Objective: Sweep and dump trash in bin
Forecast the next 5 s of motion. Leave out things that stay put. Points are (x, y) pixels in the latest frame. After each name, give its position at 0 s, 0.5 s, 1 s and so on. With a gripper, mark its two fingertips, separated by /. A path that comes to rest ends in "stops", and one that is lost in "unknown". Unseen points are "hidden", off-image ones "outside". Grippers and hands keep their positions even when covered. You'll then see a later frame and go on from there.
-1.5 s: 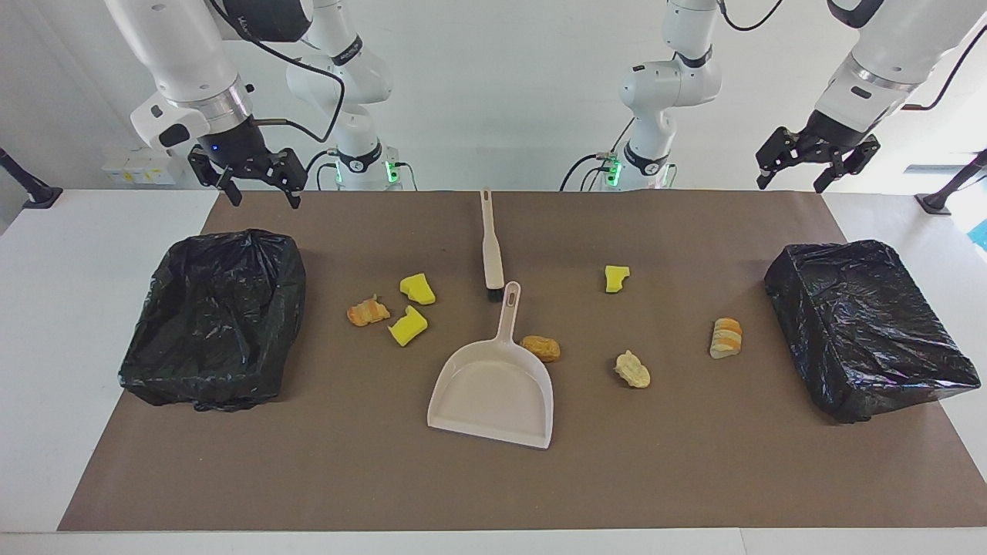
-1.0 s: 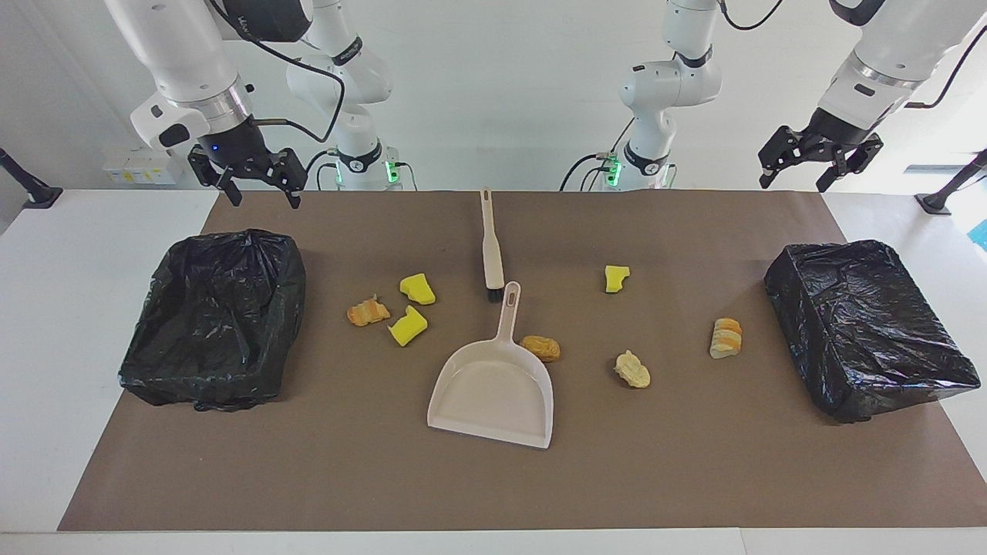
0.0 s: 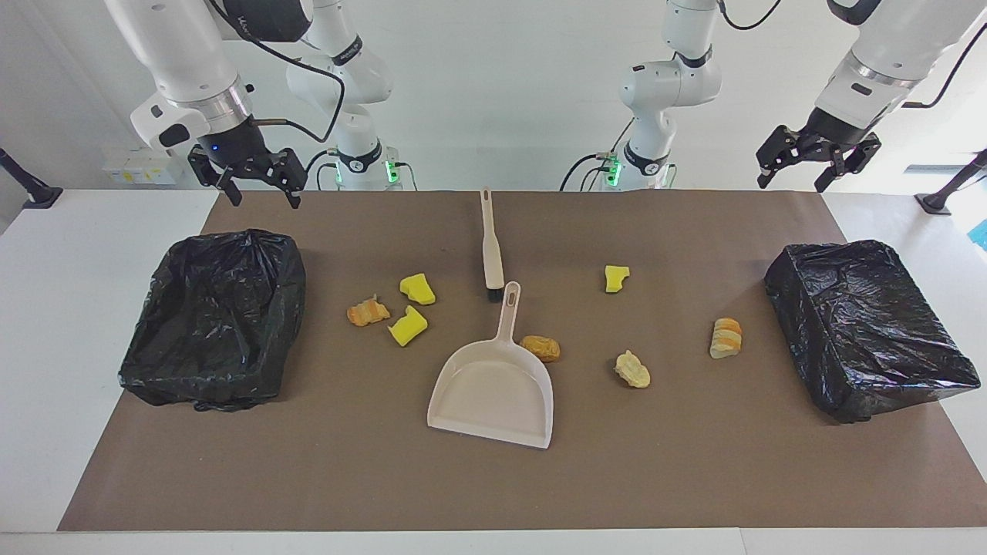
beige hand brush: (492, 250) (492, 250) (492, 250) (492, 250) (492, 250) (492, 250) (492, 251) (495, 257) (531, 241) (615, 251) (685, 283)
robot's left gripper: (764, 184)/(818, 187) (742, 184)/(796, 190) (641, 197)/(692, 206) (555, 205)/(600, 217) (494, 216)/(534, 224) (466, 216)/(502, 222) (471, 218)/(498, 222) (487, 228)/(497, 229) (518, 205)/(529, 204) (596, 214)/(608, 211) (699, 263)/(710, 260)
robot's right gripper: (240, 202)/(294, 205) (240, 202)/(294, 205) (240, 202)/(294, 205) (240, 202)/(294, 205) (240, 202)/(294, 205) (240, 202)/(294, 205) (241, 201)/(295, 204) (246, 201)/(300, 203) (309, 246)/(360, 250) (434, 295)/(479, 302) (498, 304)/(540, 315)

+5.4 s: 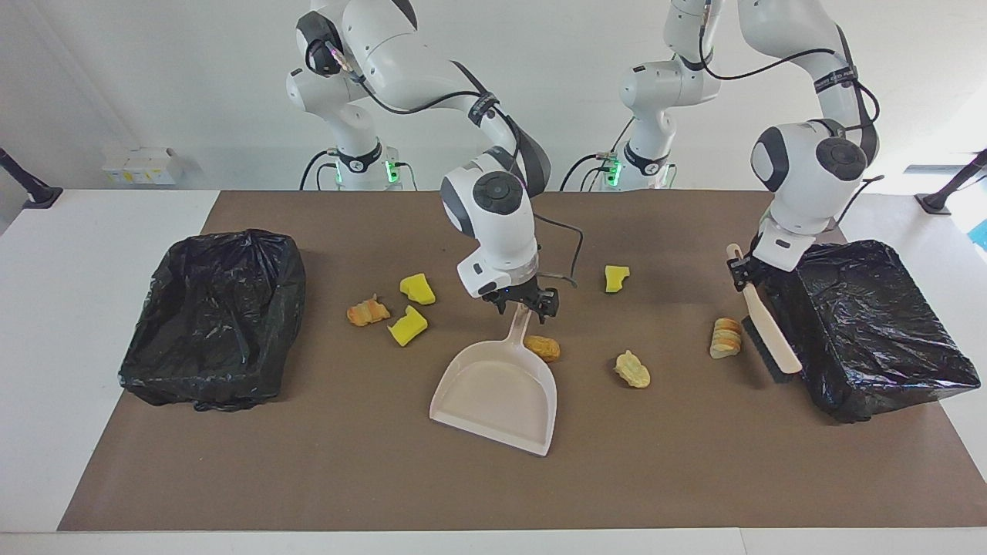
beige hand brush: (767, 321) (746, 329) (717, 335) (704, 338) (702, 338) (688, 340) (654, 349) (642, 346) (560, 315) (576, 295) (606, 265)
beige dustpan: (497, 382) (497, 382) (497, 387) (481, 382) (460, 372) (448, 343) (479, 321) (499, 321) (507, 323) (509, 323) (508, 315)
brown bread roll: (540, 348) (540, 348) (540, 348) (540, 348) (540, 348) (544, 347) (561, 342) (570, 348) (508, 328) (497, 320) (495, 313)
pale pastry: (632, 368) (632, 368) (632, 368) (632, 368) (632, 368) (629, 370) (614, 377) (608, 379) (537, 361) (523, 355) (526, 344)
striped bread piece: (725, 338) (716, 341) (687, 346) (673, 348) (672, 349) (657, 352) (625, 361) (614, 359) (536, 329) (526, 323) (527, 314)
robot's left gripper: (737, 287)/(749, 285) (724, 299)/(735, 298) (695, 302)/(706, 302) (684, 302)/(696, 302) (681, 303)/(692, 302) (646, 306)/(658, 307) (639, 315)/(650, 316) (612, 307)/(623, 308) (552, 281)/(563, 283) (548, 265)/(559, 265) (573, 239)/(581, 234)
robot's right gripper: (503, 311)/(542, 320) (514, 320)/(529, 323) (500, 323)/(515, 323) (429, 315)/(443, 307) (372, 331)/(379, 318) (406, 319)/(408, 306) (423, 311)/(425, 298) (451, 302)/(455, 290) stops

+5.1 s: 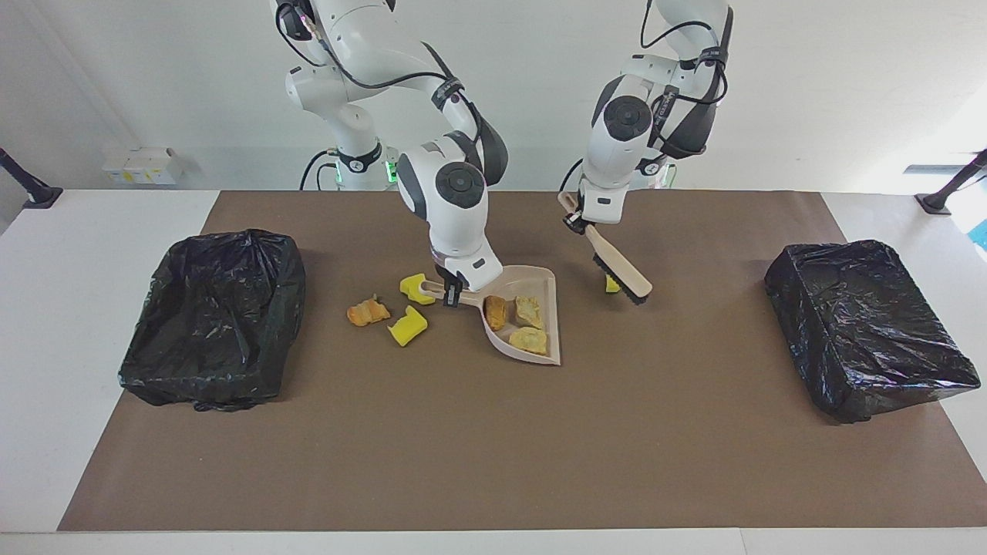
beige hand brush: (612, 257) (622, 246) (603, 264) (572, 293) (558, 293) (561, 293) (606, 301) (612, 290) (591, 274) (537, 234) (528, 234)
beige dustpan: (507, 313) (506, 311) (509, 308) (509, 308) (509, 308) (509, 308) (465, 311) (393, 304) (343, 296) (198, 267) (151, 258)
brown bread roll: (495, 311) (494, 311) (497, 308) (496, 308) (495, 308) (495, 308) (449, 308) (368, 298) (319, 290) (172, 256) (126, 250)
pale pastry: (527, 341) (527, 339) (531, 336) (530, 336) (529, 336) (529, 336) (479, 342) (390, 338) (338, 330) (186, 296) (150, 287)
striped bread piece: (527, 311) (524, 310) (529, 308) (525, 308) (520, 307) (520, 307) (477, 308) (397, 298) (350, 290) (204, 259) (163, 253)
yellow sponge piece: (617, 277) (617, 277) (592, 293) (553, 313) (541, 316) (543, 316) (504, 322) (424, 318) (372, 310) (221, 282) (185, 275)
robot's left gripper: (579, 234)/(587, 228) (591, 214)/(599, 208) (577, 239)/(585, 235) (548, 265)/(557, 263) (543, 265)/(553, 264) (570, 273)/(580, 271) (612, 274)/(622, 271) (593, 257)/(603, 255) (539, 217)/(550, 215) (520, 206)/(530, 205) (516, 214)/(547, 210)
robot's right gripper: (452, 303)/(454, 290) (455, 302)/(455, 289) (454, 301)/(455, 289) (454, 301)/(455, 289) (453, 300)/(454, 288) (448, 301)/(450, 289) (421, 297)/(425, 285) (324, 278)/(331, 265) (199, 259)/(208, 245) (113, 231)/(123, 219) (57, 225)/(66, 212)

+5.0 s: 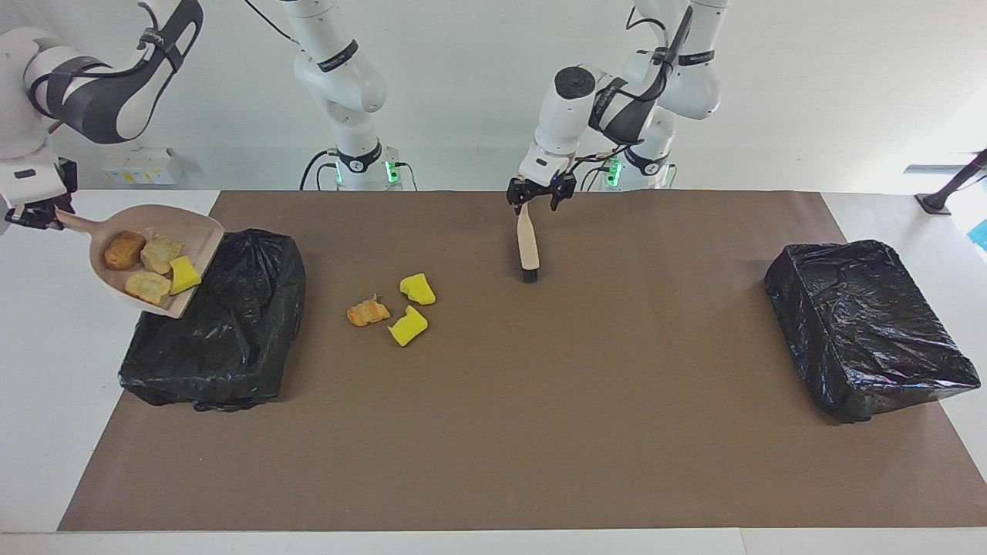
beige dustpan: (148, 257) (131, 273) (121, 281) (115, 284) (115, 286) (156, 280) (240, 281) (369, 307) (460, 344) (539, 371) (547, 375)
brown bread roll: (123, 250) (152, 267) (197, 281) (231, 289) (236, 291) (236, 291) hidden (236, 291) stops
pale pastry: (148, 287) (157, 302) (157, 309) (154, 312) (211, 320) (250, 324) stops
striped bread piece: (160, 253) (187, 273) (232, 282) (262, 290) (265, 293) (265, 293) hidden (265, 293) stops
yellow sponge piece: (183, 274) (198, 303) (204, 318) (204, 321) (194, 319) stops
robot's left gripper: (518, 215)/(550, 211) (574, 249)/(610, 240) (645, 281)/(687, 278) (719, 254)/(766, 258) (736, 232)/(785, 237) (735, 216)/(787, 220) (738, 213)/(790, 218) stops
robot's right gripper: (54, 226)/(64, 213) (39, 250)/(46, 236) (27, 258)/(33, 244) (25, 267)/(29, 252) (32, 271)/(31, 254) (60, 234)/(68, 220) (181, 223)/(196, 212) (329, 229)/(346, 225) (444, 275)/(460, 274) (525, 306)/(539, 305) (534, 317)/(550, 316)

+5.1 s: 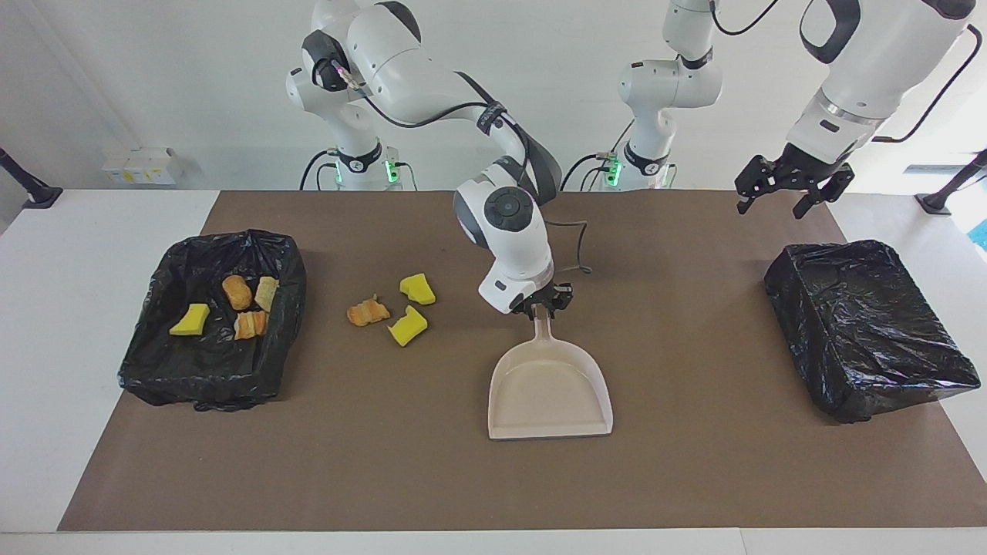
beige hand brush: (526, 233) (526, 233) (526, 233) (526, 233) (526, 233) (526, 233) (524, 237) (484, 244) (428, 251) (372, 277) (369, 287)
robot's left gripper: (744, 211)/(796, 214) (726, 221)/(779, 227) (644, 296)/(695, 304) (558, 317)/(605, 324) (524, 308)/(566, 312) (528, 307)/(554, 309) (530, 307)/(553, 309) (535, 306)/(549, 307) (532, 304)/(551, 306) (532, 304)/(549, 305) (545, 306)/(558, 310)
robot's right gripper: (533, 317)/(550, 316) (495, 289)/(540, 286) (503, 225)/(544, 219) (509, 204)/(546, 200) (507, 195)/(537, 192) (516, 197)/(532, 195) (518, 200)/(528, 199) (487, 195)/(497, 195) (397, 216)/(408, 217) (342, 238)/(354, 239) (369, 239)/(380, 239)

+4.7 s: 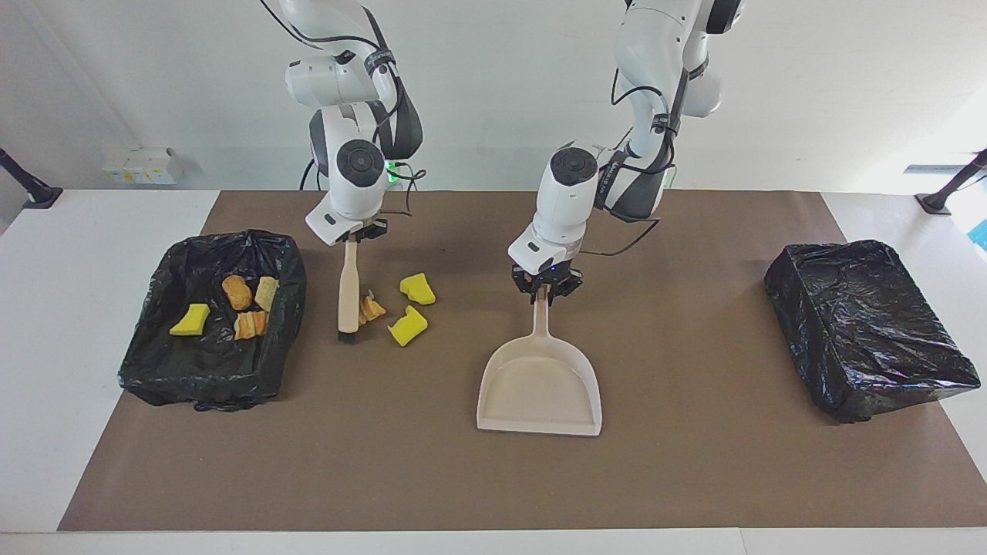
beige hand brush: (349, 288) (378, 287) (381, 283) (381, 279) (404, 277) (450, 283) (482, 276) (472, 252) (474, 236) (497, 230) (507, 239)
beige dustpan: (538, 373) (529, 380) (545, 348) (560, 319) (554, 307) (547, 304) (543, 307) (558, 310) (614, 304) (680, 295) (745, 282)
orange croissant: (367, 310) (392, 310) (413, 308) (430, 307) (435, 307) (475, 309) (511, 311) (537, 313) (594, 307) (658, 298) (725, 285)
yellow sponge piece: (416, 288) (416, 288) (431, 287) (444, 285) (445, 285) (484, 286) (520, 288) (547, 287) (603, 280) (665, 269) (728, 257)
yellow sponge piece: (407, 325) (409, 325) (428, 322) (446, 319) (447, 319) (493, 319) (534, 322) (561, 327) (620, 323) (688, 314) (754, 302)
robot's left gripper: (533, 304)/(547, 305) (562, 305)/(576, 311) (624, 269)/(635, 280) (626, 267)/(632, 279) (616, 269)/(621, 281) (611, 276)/(615, 288) (602, 284)/(605, 295) (619, 293)/(623, 304) (681, 283)/(686, 297) (788, 269)/(795, 283) (892, 242)/(902, 255)
robot's right gripper: (345, 238)/(357, 239) (384, 238)/(395, 238) (404, 231)/(415, 232) (370, 220)/(381, 221) (405, 227)/(416, 228) (457, 242)/(468, 242) (497, 232)/(508, 230) (450, 199)/(461, 198) (469, 182)/(480, 181) (493, 191)/(503, 190) (503, 198)/(513, 197)

